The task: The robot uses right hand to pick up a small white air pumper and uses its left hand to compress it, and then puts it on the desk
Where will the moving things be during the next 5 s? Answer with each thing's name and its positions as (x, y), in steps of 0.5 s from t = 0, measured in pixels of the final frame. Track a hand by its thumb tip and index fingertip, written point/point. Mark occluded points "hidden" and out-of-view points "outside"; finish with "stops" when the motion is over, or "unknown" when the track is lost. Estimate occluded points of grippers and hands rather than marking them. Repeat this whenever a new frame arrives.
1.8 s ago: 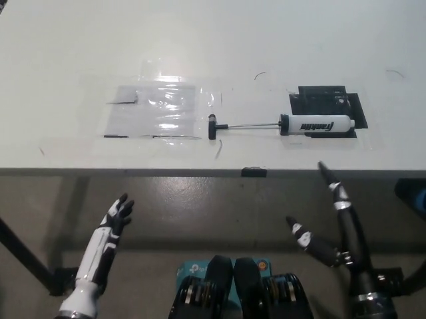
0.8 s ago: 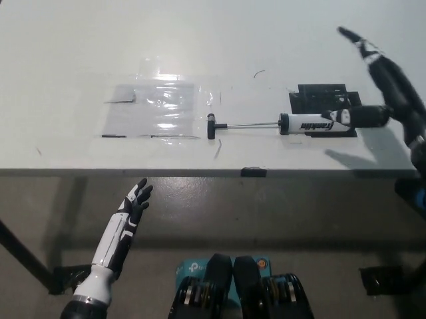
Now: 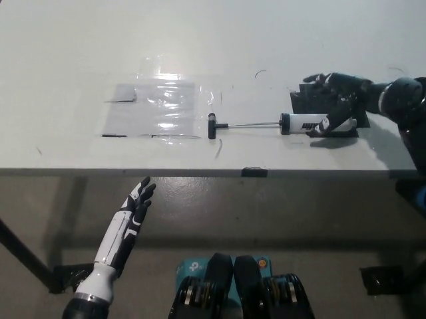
small white air pump with black T-handle: (285, 124) (285, 124) (285, 124) (285, 124) (286, 117) (289, 106) (292, 98) stops
left robot hand: (149, 201)/(148, 177) (151, 201)/(151, 177) (159, 209)/(152, 177) (158, 207)/(152, 177) (149, 198)/(145, 168) (142, 189)/(141, 161) (140, 182)/(140, 157) (140, 186)/(140, 157) (146, 194)/(138, 162) (147, 197)/(137, 164) (148, 200)/(136, 166)
right robot hand: (308, 134)/(304, 80) (305, 138)/(295, 87) (296, 148)/(281, 98) (305, 150)/(287, 102) (308, 133)/(297, 99) (313, 117)/(304, 88) (318, 105)/(308, 74) (300, 110)/(289, 67) (278, 124)/(266, 72) (301, 116)/(289, 68) (312, 114)/(302, 68)

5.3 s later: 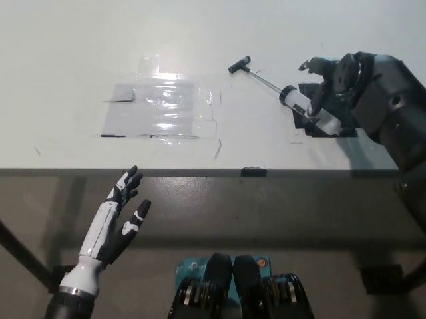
small white air pump with black T-handle: (292, 98) (284, 107) (284, 90) (282, 90) (259, 97) (253, 128) (249, 150) (246, 165) (245, 169) (243, 169) (232, 168)
left robot hand: (148, 201)/(136, 167) (147, 209)/(134, 175) (150, 213)/(134, 178) (149, 212)/(135, 177) (129, 205)/(132, 173) (113, 189)/(122, 155) (85, 126)/(92, 83) (114, 100)/(122, 43) (134, 119)/(145, 55) (142, 127)/(152, 64) (146, 125)/(154, 63)
right robot hand: (307, 118)/(300, 69) (302, 142)/(290, 97) (307, 119)/(307, 90) (307, 120)/(311, 92) (286, 125)/(285, 96) (283, 154)/(267, 119) (290, 174)/(260, 137) (288, 185)/(258, 153) (286, 188)/(259, 158) (283, 188)/(254, 157) (263, 187)/(237, 156)

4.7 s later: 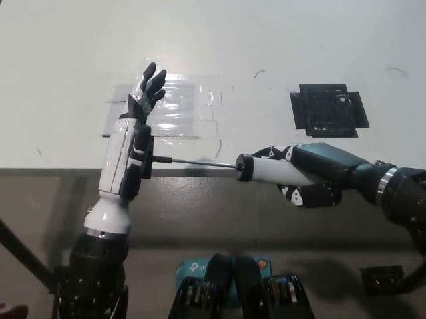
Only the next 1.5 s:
small white air pump with black T-handle: (242, 168) (226, 168) (214, 169) (242, 150)
left robot hand: (145, 126)/(154, 64) (147, 125)/(154, 62) (148, 124)/(155, 60) (128, 126)/(137, 65)
right robot hand: (280, 187)/(252, 156) (252, 186)/(227, 155) (228, 184)/(203, 155) (249, 167)/(217, 138)

